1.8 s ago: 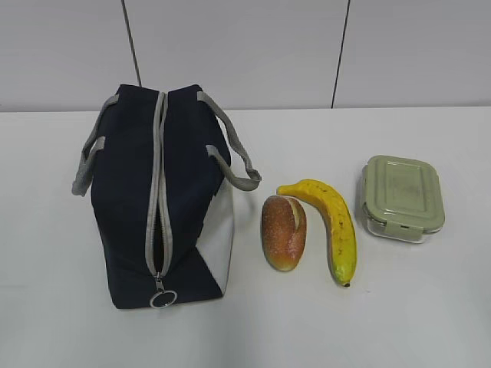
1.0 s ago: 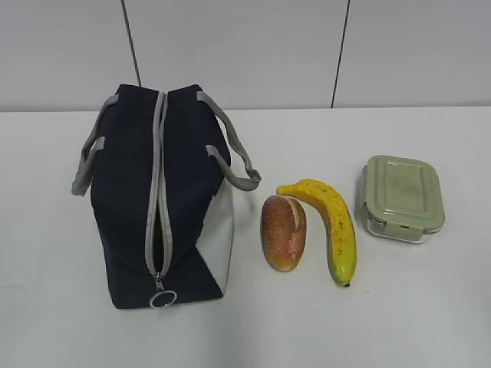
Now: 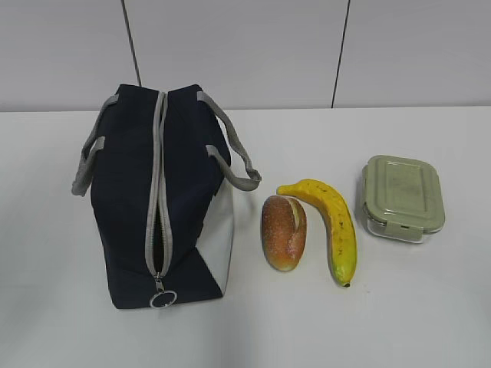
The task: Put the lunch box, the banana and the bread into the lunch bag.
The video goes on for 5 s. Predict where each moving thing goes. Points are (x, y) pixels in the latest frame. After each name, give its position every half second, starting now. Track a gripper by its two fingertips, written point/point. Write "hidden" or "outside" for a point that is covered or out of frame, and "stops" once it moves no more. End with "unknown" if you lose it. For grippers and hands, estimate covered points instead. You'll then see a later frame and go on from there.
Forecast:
robot's left gripper: outside (10, 125)/(45, 110) (88, 120)/(122, 107) (104, 140)/(134, 130) (118, 134)/(118, 134) (119, 131)/(119, 131) (118, 133)/(118, 133) (118, 134)/(118, 134) (117, 136)/(117, 136) stops
robot's right gripper: outside outside outside outside outside outside outside outside outside (445, 204)/(477, 207) (419, 160)/(444, 169)

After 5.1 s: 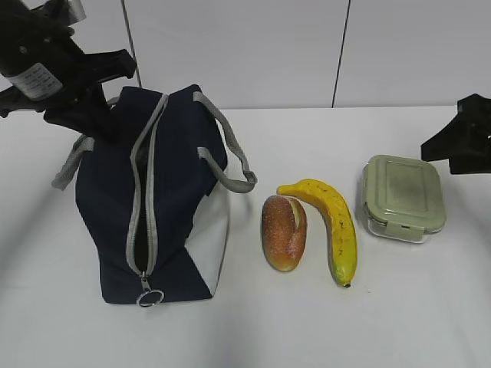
navy lunch bag with grey handles: (154, 195) (154, 195) (154, 195) (153, 195) (153, 195) (153, 195) (153, 195) (156, 195) (169, 191) (177, 189) (180, 190)
lunch box with green lid: (403, 199) (403, 199) (403, 199) (403, 199) (397, 191) (391, 183) (386, 175) (355, 103) (271, 62) (226, 98) (219, 147)
robot's left gripper: (116, 139)/(116, 139) (116, 140)/(116, 140) (115, 140)/(115, 140) (115, 140)/(115, 140) (115, 140)/(115, 140) (115, 141)/(115, 141) (115, 141)/(115, 141) (119, 139)/(119, 139) (141, 128)/(141, 128) (151, 122)/(151, 122) (149, 123)/(149, 123)
robot's right gripper: (419, 159)/(444, 168) (427, 165)/(446, 180) (437, 166)/(456, 182) (439, 166)/(459, 181) (421, 197)/(442, 215) (406, 198)/(423, 217) (401, 181)/(410, 198) (388, 107)/(394, 128) (274, 50)/(281, 76) (230, 97)/(245, 119) (235, 148)/(252, 166)

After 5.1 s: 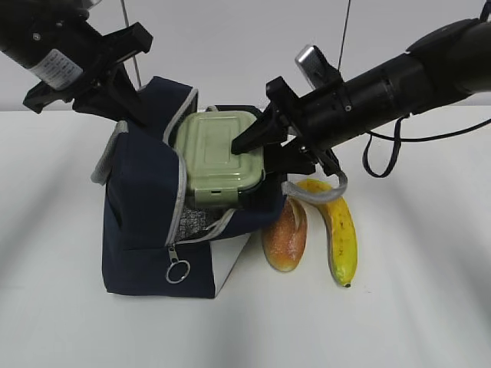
navy lunch bag with grey handles: (181, 190) (180, 190) (180, 191) (180, 191) (176, 194) (170, 195) stops
lunch box with green lid: (219, 159) (196, 178) (190, 188) (186, 195) (182, 201) (176, 204) stops
yellow banana: (334, 222) (334, 222) (334, 222) (334, 222) (334, 222) (334, 222) (334, 222) (334, 222) (334, 222) (340, 217) (347, 212)
robot's left gripper: (149, 122)/(149, 122) (147, 123)/(147, 123) (146, 126)/(146, 126) (146, 126)/(146, 126) (139, 133)/(139, 133) (128, 140)/(128, 140) stops
robot's right gripper: (228, 155)/(245, 172) (184, 175)/(204, 190) (189, 192)/(208, 206) (190, 191)/(211, 206) (183, 172)/(202, 190) (210, 105)/(235, 119) (324, 170)/(355, 169) (323, 208)/(352, 205) (320, 229)/(359, 223) (313, 227)/(346, 222) (328, 229)/(349, 225)

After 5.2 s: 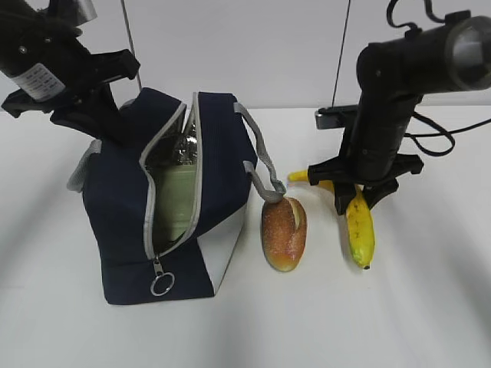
yellow banana: (349, 210) (294, 139) (198, 109) (211, 147) (218, 171) (210, 173) (195, 177) (180, 180) (170, 183) stops
robot's right gripper: (335, 214)/(356, 210) (268, 129)/(289, 135) (183, 119)/(200, 137) (190, 156)/(206, 171) (210, 182)/(228, 193) (190, 175)/(208, 187) (177, 168)/(201, 186) (164, 171)/(197, 191) (207, 168)/(244, 180) (260, 244)/(299, 248) (264, 253)/(306, 256)

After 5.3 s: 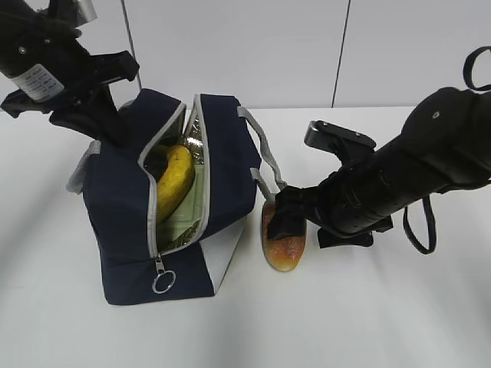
brown bread roll: (284, 233) (281, 233) (295, 235) (269, 200) (229, 154) (196, 135) (175, 162) (183, 168) (193, 171) (202, 175) (203, 175)
robot's right gripper: (266, 242)/(310, 245) (253, 233)/(294, 237) (268, 235)/(300, 240) (317, 201)/(347, 210) (242, 92)/(264, 116) (168, 125)/(195, 145) (159, 137)/(191, 163) (184, 102)/(212, 126) (229, 130)/(260, 142) (243, 121)/(275, 131) (227, 155)/(254, 159)

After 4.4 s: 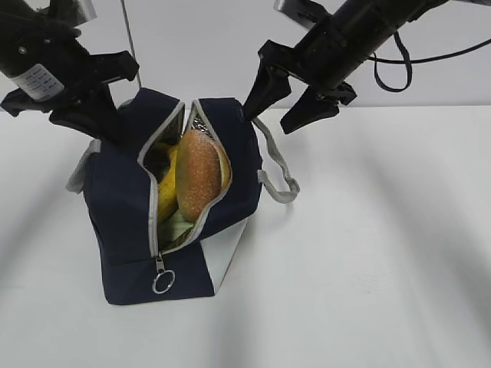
navy lunch bag with grey handles: (170, 197) (170, 197) (185, 191) (241, 175) (251, 177) (260, 180) (266, 181) stops
lunch box with green lid: (175, 212) (176, 211) (189, 210) (245, 203) hidden hidden hidden hidden hidden hidden hidden
yellow banana: (166, 185) (167, 184) (181, 181) (236, 173) hidden hidden hidden hidden hidden hidden hidden
brown bread roll: (202, 175) (202, 175) (214, 174) (256, 169) hidden hidden hidden hidden hidden hidden hidden
robot's left gripper: (124, 141)/(124, 141) (125, 140)/(125, 140) (134, 136)/(134, 136) (215, 113)/(215, 113) (245, 129)/(245, 129) (231, 136)/(255, 130) (192, 97)/(226, 94) (158, 145)/(191, 151) (143, 149)/(174, 159) stops
robot's right gripper: (243, 120)/(275, 130) (223, 152)/(254, 157) (246, 157)/(246, 157) (291, 101)/(292, 101) (306, 114)/(306, 114) (287, 117)/(312, 115) (304, 78)/(336, 78) (340, 190)/(367, 178) (342, 348)/(348, 306) (334, 338)/(341, 297) (302, 333)/(307, 294)

